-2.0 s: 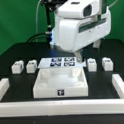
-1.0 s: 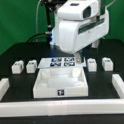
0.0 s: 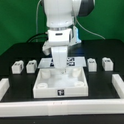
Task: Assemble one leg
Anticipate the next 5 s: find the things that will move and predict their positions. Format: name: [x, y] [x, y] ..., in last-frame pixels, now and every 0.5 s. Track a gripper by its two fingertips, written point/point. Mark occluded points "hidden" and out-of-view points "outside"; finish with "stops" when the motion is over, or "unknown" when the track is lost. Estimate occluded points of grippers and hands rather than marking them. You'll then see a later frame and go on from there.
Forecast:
white square tabletop: [61, 82] [61, 82] [59, 82] [59, 82] [76, 86] [87, 89] [90, 89] stops
robot gripper: [63, 74]/[62, 65] [62, 72]/[62, 68] [62, 71]/[62, 69] [62, 71]/[62, 69] [76, 75]/[76, 72] [86, 77]/[86, 74] [89, 78]/[88, 74] [89, 81]/[87, 71] [89, 81]/[86, 71] [88, 71]/[87, 61] [95, 62]/[111, 54]

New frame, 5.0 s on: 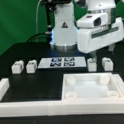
white table leg: [108, 64] [108, 64] [108, 64] [108, 64] [108, 64] [108, 64] [108, 64] [109, 64] [108, 63] [106, 54] [107, 41]
robot gripper: [95, 62]/[111, 54] [97, 63]/[120, 59] [101, 62]/[123, 58] [98, 62]/[120, 59] [98, 63]/[119, 61] [99, 64]/[121, 63] [99, 66]/[121, 64] [103, 66]/[116, 65] [104, 65]/[113, 64] [102, 55]/[113, 54] [102, 41]/[114, 39]

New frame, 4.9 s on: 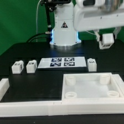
white table leg: [107, 41] [109, 42] [109, 44] [107, 51] [109, 62] [112, 72] [115, 78] [115, 81] stops
robot gripper: [102, 41]/[114, 39] [103, 40]/[116, 38] [102, 40]/[117, 38] [101, 46]/[115, 44] [101, 58]/[117, 55] [104, 67]/[120, 64] [108, 73]/[123, 70] [107, 77]/[123, 73] [104, 78]/[123, 74] [101, 79]/[123, 74] [101, 79]/[123, 74]

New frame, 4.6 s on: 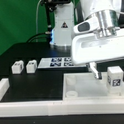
robot gripper: [101, 79]/[123, 74] [101, 79]/[123, 74] [101, 80]/[123, 74] [102, 80]/[123, 74] [105, 79]/[122, 76] [107, 78]/[121, 77] [106, 74]/[117, 79] [108, 73]/[117, 80] [106, 73]/[123, 79] [103, 76]/[123, 76] [103, 76]/[123, 76]

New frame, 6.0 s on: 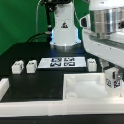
robot gripper: [106, 74]/[118, 80] [107, 72]/[121, 81] [107, 71]/[123, 81] [102, 75]/[123, 78] [104, 78]/[123, 79] [108, 77]/[121, 83] [112, 78]/[116, 85] [109, 75]/[123, 88] [104, 77]/[123, 83] [102, 81]/[123, 80] [107, 80]/[122, 81]

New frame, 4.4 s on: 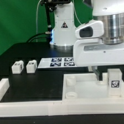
robot gripper: [101, 81]/[123, 80] [107, 81]/[123, 81] [109, 79]/[119, 84] [110, 77]/[118, 87] [109, 77]/[121, 87] [104, 78]/[123, 85] [103, 81]/[123, 81] [105, 80]/[122, 82] [110, 78]/[117, 84] [111, 77]/[116, 85] [106, 77]/[121, 85]

